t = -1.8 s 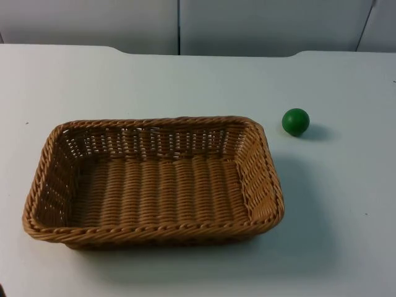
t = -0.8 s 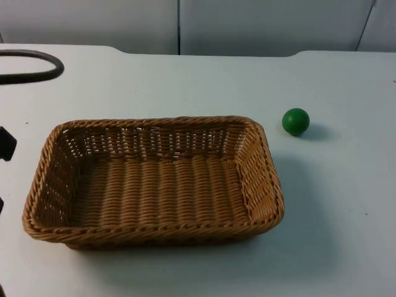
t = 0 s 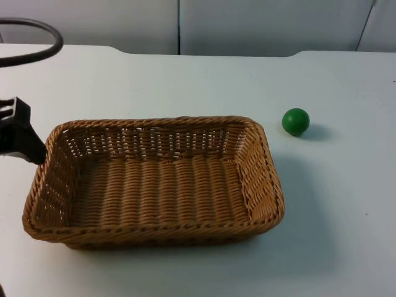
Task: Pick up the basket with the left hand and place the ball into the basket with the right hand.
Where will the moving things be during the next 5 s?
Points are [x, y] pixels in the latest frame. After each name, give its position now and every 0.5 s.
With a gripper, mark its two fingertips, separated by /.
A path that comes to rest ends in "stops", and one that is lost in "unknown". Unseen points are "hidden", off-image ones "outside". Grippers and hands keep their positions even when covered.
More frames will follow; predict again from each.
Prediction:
brown wicker basket: [155, 181] [155, 172] [154, 163] [154, 154] [152, 146] [151, 141] stops
robot's left gripper: outside/[35, 161] [8, 192]/[57, 182] [56, 195]/[63, 192] [65, 160]/[72, 157] [48, 163]/[55, 159] stops

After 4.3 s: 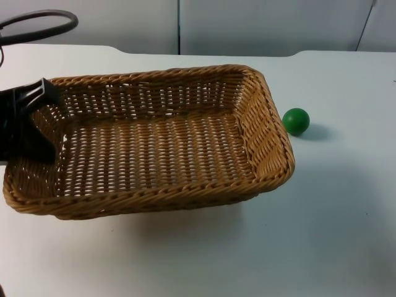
brown wicker basket: [151, 142] [150, 141] [150, 141] [149, 141] [149, 141] [149, 141] [149, 141] [152, 136] [163, 133] [170, 134] [170, 134]
green ball: [296, 122] [296, 122] [296, 122] [296, 122] [296, 122] [295, 111] [293, 82] [225, 38] [160, 76] [155, 100] [166, 115]
robot's left gripper: [47, 163]/[55, 159] [47, 163]/[55, 159] [47, 163]/[54, 159] [47, 162]/[54, 159] [46, 162]/[53, 158] [46, 162]/[53, 158] [46, 162]/[53, 158] [49, 159]/[56, 154] [57, 163]/[64, 159] [63, 168]/[70, 163] [63, 168]/[70, 163]
robot's right gripper: outside outside [365, 66]/outside [311, 77]/[355, 74] [299, 103]/[339, 99] [294, 117]/[332, 114] [301, 72]/[324, 70] [225, 12]/[246, 9] [145, 54]/[166, 47] [155, 101]/[175, 92] [167, 104]/[188, 95]

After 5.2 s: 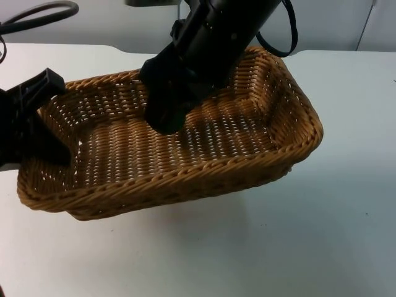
brown wicker basket: [170, 134] [170, 136] [169, 134] [168, 133] [166, 147] [163, 158] [163, 163] stops
green ball: [166, 116] [159, 131] [128, 136] [97, 141] [88, 167] [90, 178] [96, 171] [98, 160] [100, 154] stops
robot's left gripper: [63, 168]/[70, 163] [63, 169]/[70, 164] [62, 171]/[69, 167] [64, 152]/[71, 148] [74, 171]/[80, 169] [66, 165]/[93, 153] [57, 162]/[88, 149] [37, 94]/[42, 93] outside outside outside
robot's right gripper: [166, 105]/[188, 95] [167, 72]/[183, 66] outside outside outside outside outside outside outside outside outside

